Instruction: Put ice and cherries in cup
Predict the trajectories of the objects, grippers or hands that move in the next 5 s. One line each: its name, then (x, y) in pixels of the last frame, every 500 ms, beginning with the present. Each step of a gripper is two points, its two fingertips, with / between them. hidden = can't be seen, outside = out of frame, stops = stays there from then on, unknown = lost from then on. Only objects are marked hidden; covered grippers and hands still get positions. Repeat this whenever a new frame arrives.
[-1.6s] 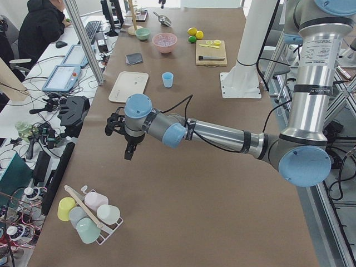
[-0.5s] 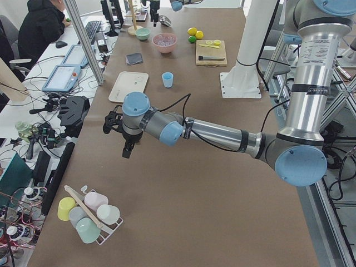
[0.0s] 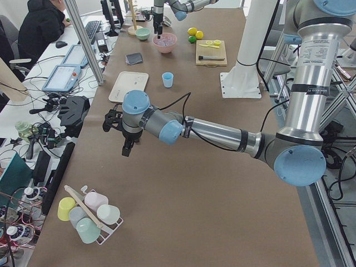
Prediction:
clear ice cube: (165, 44) (165, 44) (165, 44) (165, 44) (165, 44) (164, 43) (163, 43) (160, 44) (160, 51) (162, 61) (163, 72)
robot's right gripper: (159, 39)/(156, 34) (162, 43)/(159, 38) (164, 44)/(161, 39) (165, 45)/(162, 41) (166, 47)/(162, 42) (165, 47)/(163, 44) (164, 45)/(163, 43) (161, 42)/(160, 41) (159, 55)/(158, 53) (161, 68)/(160, 66) (163, 73)/(163, 71)

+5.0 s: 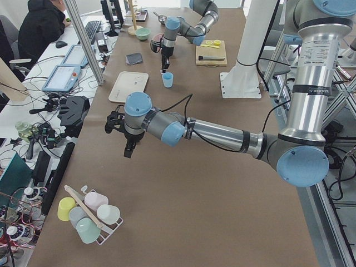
robot's right gripper: (164, 73)/(163, 71) (166, 75)/(165, 73) (163, 73)/(161, 67) (156, 47)/(154, 43) (162, 34)/(159, 30) (165, 38)/(162, 33) (167, 41)/(163, 37) (170, 44)/(166, 40) (170, 45)/(167, 42) (169, 45)/(167, 43) (168, 43)/(166, 42)

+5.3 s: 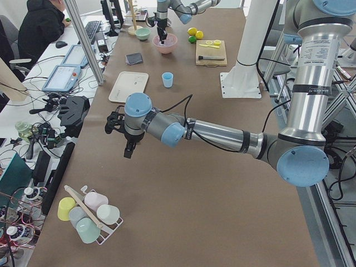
clear ice cube: (162, 43) (159, 60) (157, 74) (163, 73) (166, 72) hidden hidden hidden hidden hidden hidden
robot's right gripper: (163, 45)/(161, 43) (156, 66)/(155, 64) (158, 75)/(157, 73) (164, 72)/(163, 70) (167, 74)/(166, 72) (164, 72)/(163, 69) (160, 52)/(158, 47) (163, 42)/(159, 36) (164, 43)/(159, 35) stops

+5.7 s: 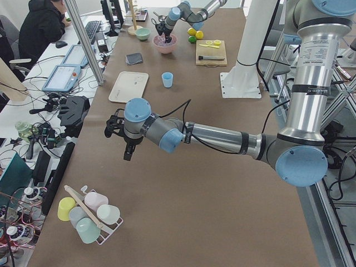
robot's left gripper: (128, 157)/(135, 140) (128, 157)/(135, 139) (129, 157)/(135, 140) (129, 158)/(135, 141) (129, 159)/(136, 141) (130, 159)/(136, 141) (130, 159)/(136, 142) (132, 162)/(137, 144) stops

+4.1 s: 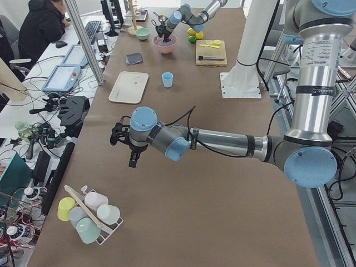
clear ice cube: (166, 42) (166, 42) (166, 42) (165, 40) (164, 38) (164, 41) (165, 54) (165, 65) (163, 69) (162, 71) hidden
robot's left gripper: (133, 164)/(139, 146) (133, 164)/(139, 146) (133, 164)/(139, 146) (134, 164)/(139, 146) (134, 165)/(140, 147) (134, 164)/(140, 147) (132, 161)/(137, 143) (126, 155)/(133, 138) (127, 155)/(133, 138) stops
robot's right gripper: (164, 42)/(161, 36) (163, 42)/(161, 36) (163, 41)/(161, 37) (163, 40)/(161, 38) (162, 38)/(161, 35) (161, 38)/(160, 36) (165, 55)/(164, 53) (165, 72)/(165, 69) (162, 72)/(161, 70) stops

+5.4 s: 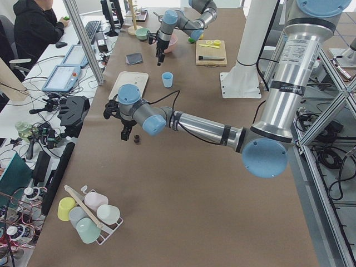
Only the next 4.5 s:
dark cherries: (137, 139) (137, 139) (137, 139) (137, 139) (137, 139) (136, 128) (136, 117) (136, 108) hidden hidden
robot's left gripper: (126, 139)/(133, 124) (131, 139)/(137, 126) (131, 142)/(137, 130) (132, 141)/(138, 129) (134, 142)/(140, 131) (135, 141)/(138, 136) (133, 134)/(135, 129) (140, 104)/(142, 100) (163, 82)/(164, 79) (168, 75)/(168, 73)
robot's right gripper: (159, 66)/(157, 58) (150, 31)/(147, 26) (154, 10)/(150, 6) (158, 8)/(153, 4) (161, 7)/(156, 3) (162, 8)/(157, 4) (163, 8)/(158, 4) (163, 8)/(158, 4) stops

